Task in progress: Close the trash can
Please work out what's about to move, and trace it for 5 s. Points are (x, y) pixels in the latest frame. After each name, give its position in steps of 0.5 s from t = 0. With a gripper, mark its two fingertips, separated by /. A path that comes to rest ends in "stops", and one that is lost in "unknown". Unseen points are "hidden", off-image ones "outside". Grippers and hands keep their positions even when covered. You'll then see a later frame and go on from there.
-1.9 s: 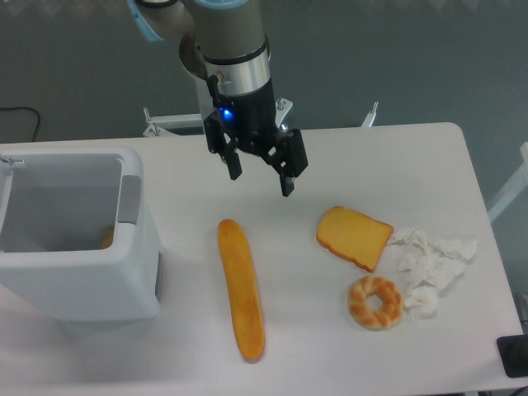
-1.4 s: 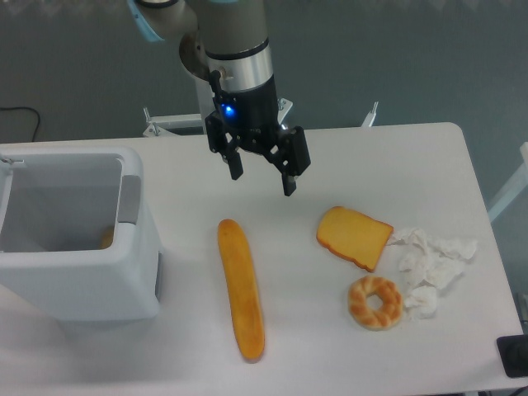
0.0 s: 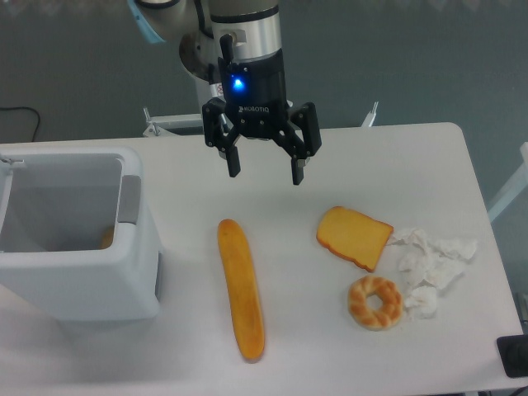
gripper: (295, 181)/(237, 173) (298, 177)/(235, 177) (271, 191)/(206, 192) (210, 194)/(140, 189) (136, 177)/(63, 160) (76, 130)/outside outside outside outside outside outside

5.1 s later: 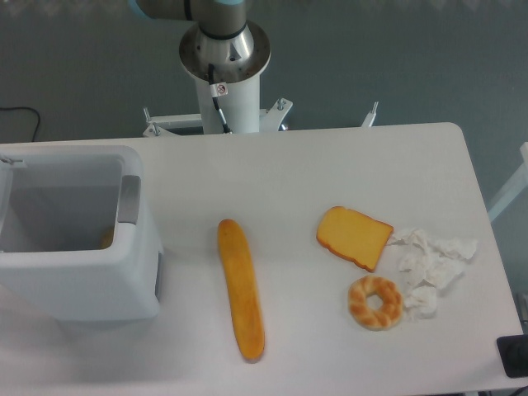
white trash can lid: hidden hidden (2, 153) (13, 175) (22, 183) (30, 190) (37, 195) (41, 197) (46, 199) (49, 200) (53, 201)
gripper: outside outside outside outside outside (32, 187)/outside (41, 192)/outside (54, 197)/outside (71, 201)/(12, 161) (74, 203)/(17, 165) (78, 204)/(23, 166)

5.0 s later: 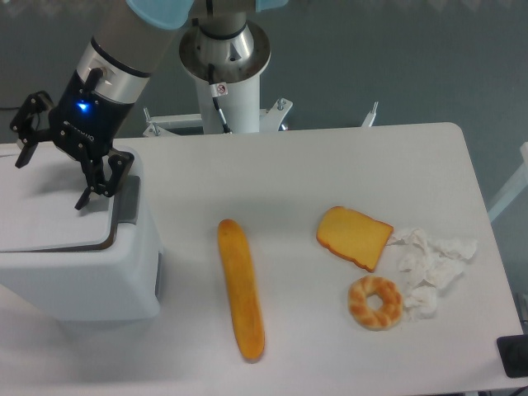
gripper: (78, 204)/(23, 166) (78, 204)/(24, 166) (78, 204)/(26, 166) (77, 204)/(25, 166) (77, 205)/(25, 166) (77, 205)/(25, 166) (77, 204)/(24, 165) (131, 198)/(74, 160) (253, 194)/(194, 175) (344, 177)/(288, 168) (395, 127)/(343, 123)

